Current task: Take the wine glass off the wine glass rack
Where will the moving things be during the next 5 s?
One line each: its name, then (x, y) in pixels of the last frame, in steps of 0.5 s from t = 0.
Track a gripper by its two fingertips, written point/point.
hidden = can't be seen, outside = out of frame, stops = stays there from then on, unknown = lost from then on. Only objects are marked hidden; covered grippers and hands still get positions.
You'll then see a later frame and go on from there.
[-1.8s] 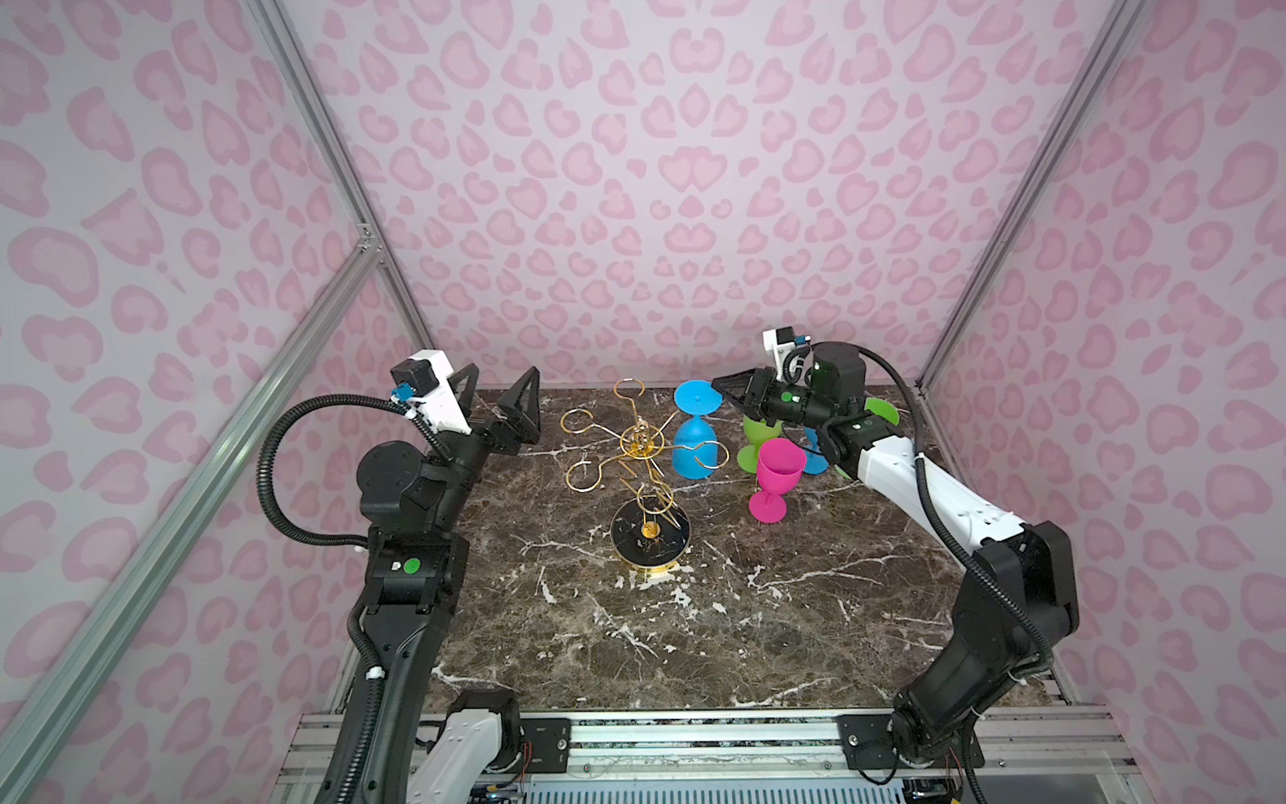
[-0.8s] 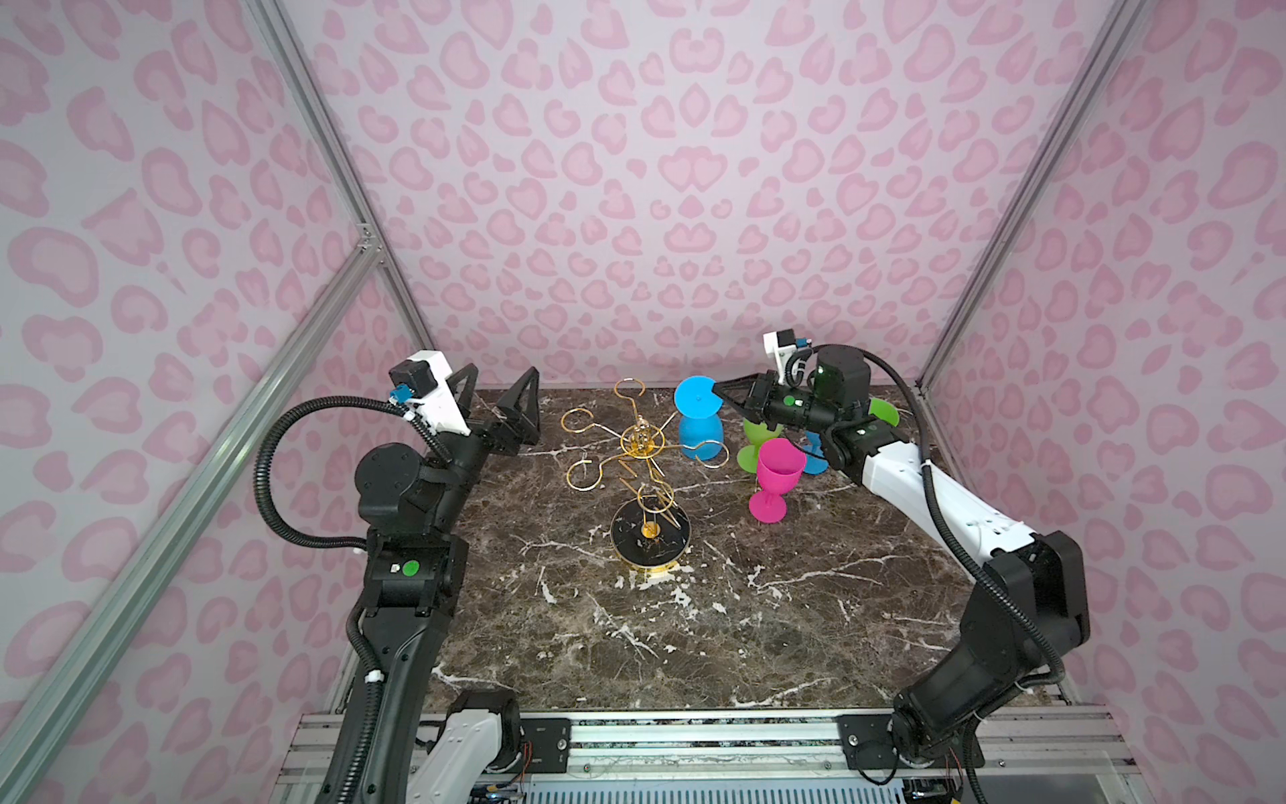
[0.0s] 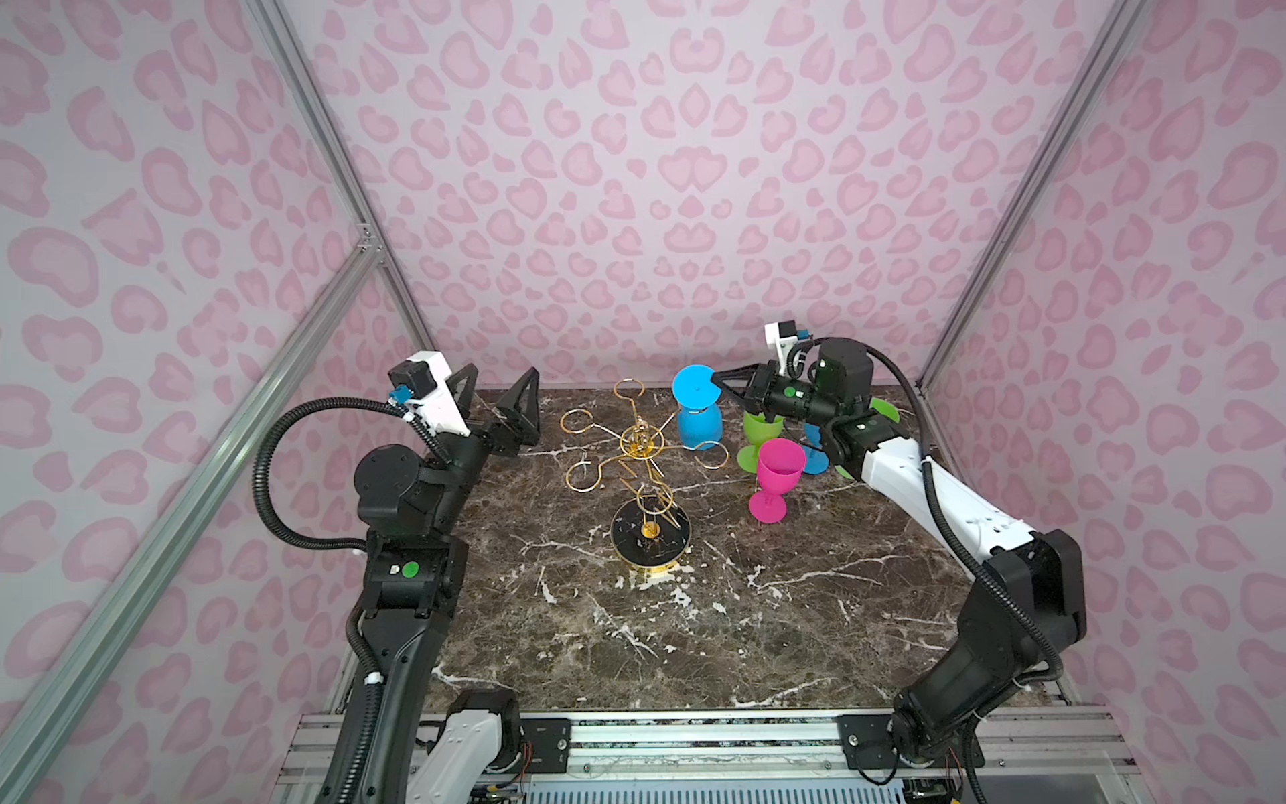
blue plastic wine glass: (697, 410) (687, 417) (686, 427) (696, 435) (723, 422) (753, 369) (718, 352) (700, 350) (687, 350) (682, 345) (679, 331)
robot's left gripper: (475, 366)/(534, 371) (475, 367)/(534, 371) (476, 367)/(534, 372) (480, 367)/(537, 371) (483, 364)/(537, 365) (555, 341)/(579, 339) (640, 347)/(649, 347) (668, 354)/(675, 354) (672, 354)/(676, 355) (675, 350)/(676, 350) (672, 328)/(672, 327)
robot's right gripper: (712, 378)/(713, 378) (702, 384)/(702, 384) (700, 393)/(700, 394) (709, 403)/(709, 403) (737, 397)/(738, 397) (767, 349)/(768, 349) (731, 339)/(731, 339) (709, 341)/(710, 341) (704, 337)/(705, 337) (697, 334)/(698, 333) (711, 398)/(749, 366)

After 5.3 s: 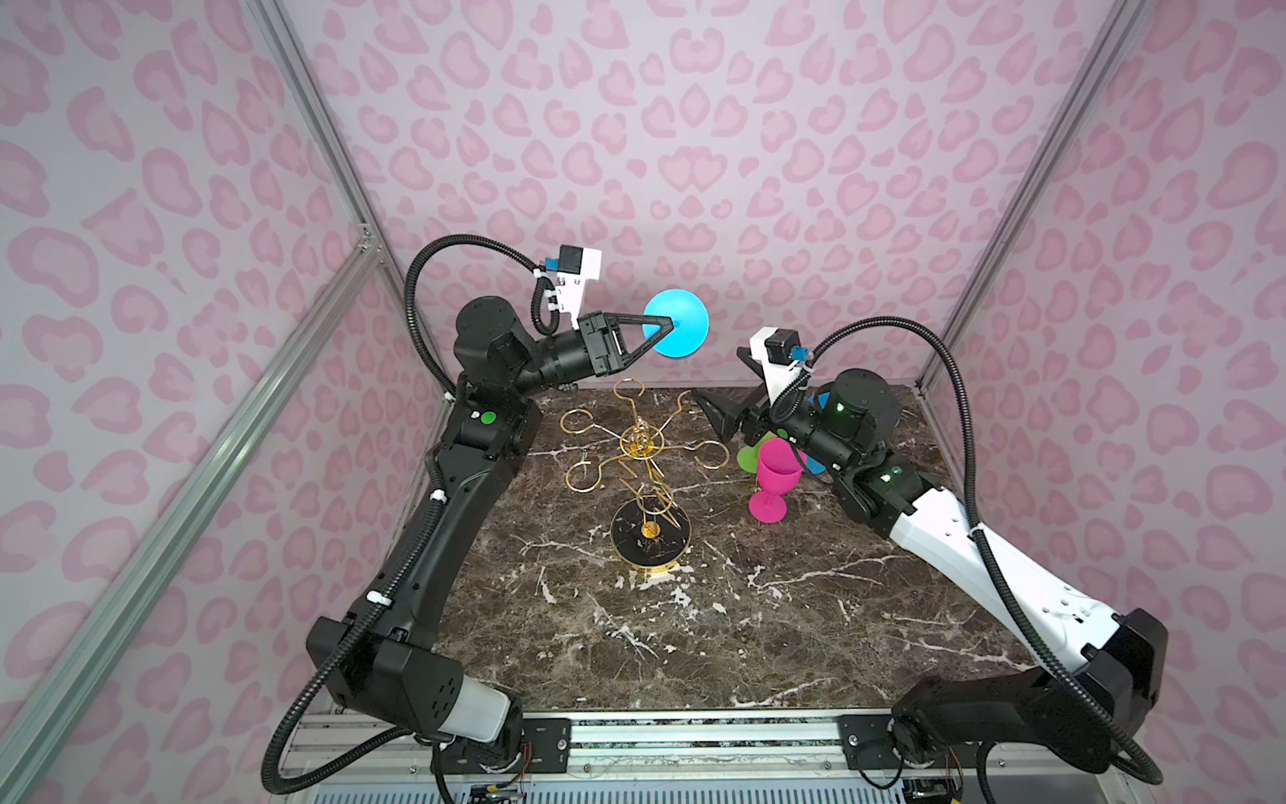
blue plastic wine glass: (677, 324) (677, 322) (677, 318) (680, 312) (710, 305) (764, 301) (741, 338) (713, 365) (693, 384) (693, 375) (700, 340)
robot's left gripper: (671, 325)/(672, 324) (670, 321)/(671, 321) (669, 315)/(669, 314) (669, 310)/(669, 309) (672, 318)/(673, 311) (639, 310)/(660, 323) (625, 308)/(656, 346) (652, 322)/(670, 358) (657, 325)/(668, 347) (659, 330)/(661, 333) (630, 294)/(632, 297)
robot's right gripper: (694, 390)/(737, 353) (668, 355)/(717, 316) (659, 340)/(704, 305) (662, 336)/(697, 306) (681, 334)/(717, 308) (740, 335)/(777, 314) (730, 372)/(763, 351) (704, 398)/(734, 375) (691, 420)/(719, 396) (686, 418)/(716, 394) (750, 394)/(792, 366)

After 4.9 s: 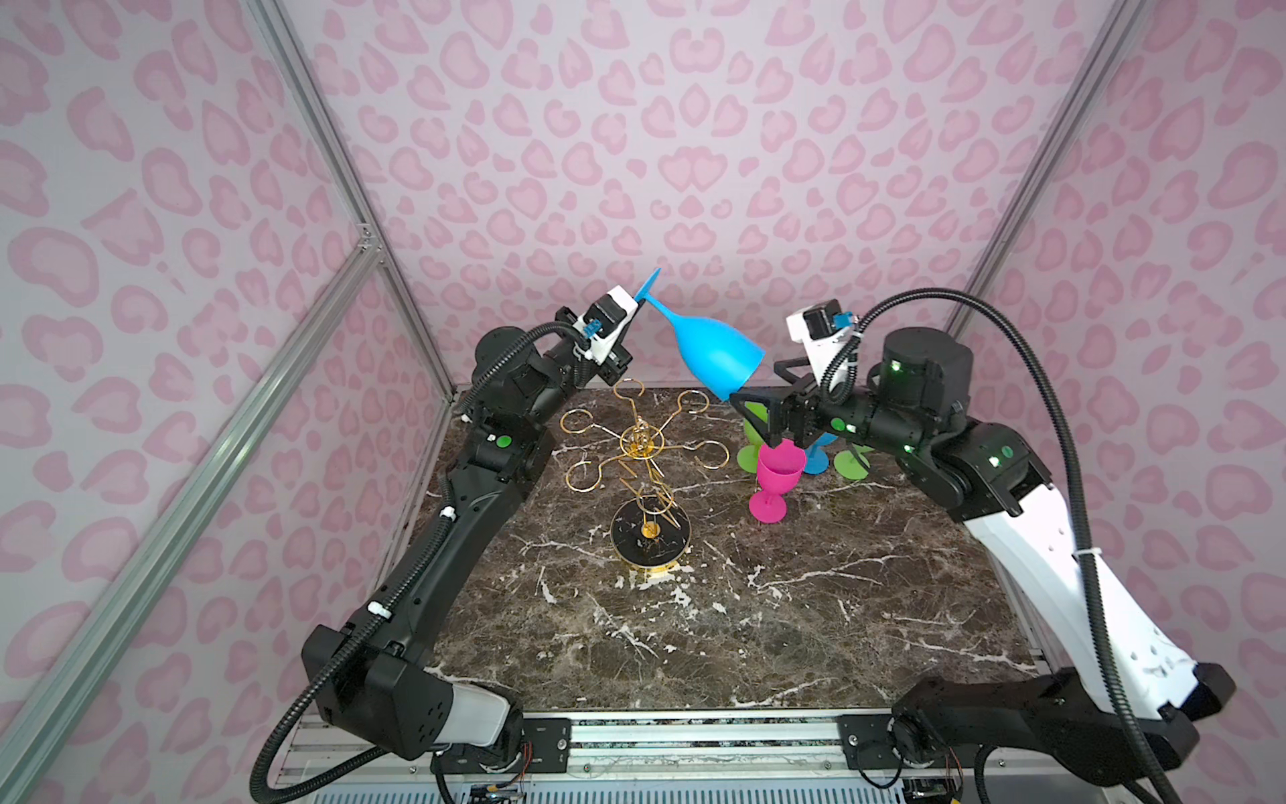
blue plastic wine glass: (701, 342) (695, 336) (695, 336) (703, 338) (779, 341) (830, 440) (803, 501) (776, 541) stops
robot's left gripper: (640, 299)/(642, 301) (632, 305)/(635, 307) (632, 309)/(635, 311) (631, 313)/(634, 315) (596, 304)/(647, 335) (539, 313)/(603, 334) (506, 325)/(574, 341) (494, 330)/(563, 345) (490, 334)/(559, 349) (476, 349)/(544, 358) (471, 433)/(532, 434)
robot's right gripper: (730, 397)/(772, 368) (764, 365)/(793, 349) (729, 347)/(743, 340) (725, 341)/(726, 340) (798, 333)/(800, 332) (868, 437)/(870, 437) (820, 520)/(822, 519) (803, 530)/(804, 529) (799, 529)/(802, 528) (792, 489)/(826, 477) (836, 470)/(892, 470)

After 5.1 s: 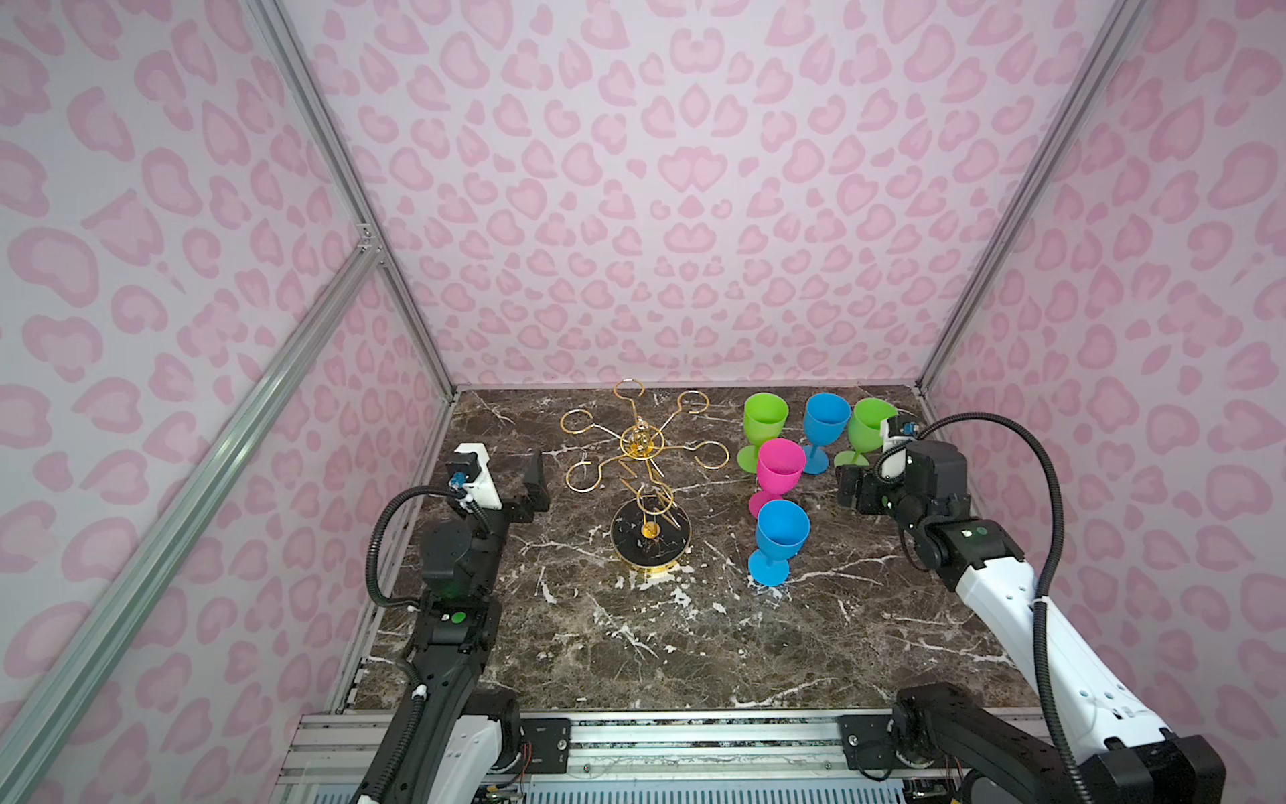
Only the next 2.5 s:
robot's left gripper: (478, 449)/(537, 450) (492, 504)/(544, 500) (500, 507)/(551, 507) (508, 489)/(556, 492) stops
robot's right gripper: (838, 470)/(893, 471) (847, 486)/(902, 490) stops

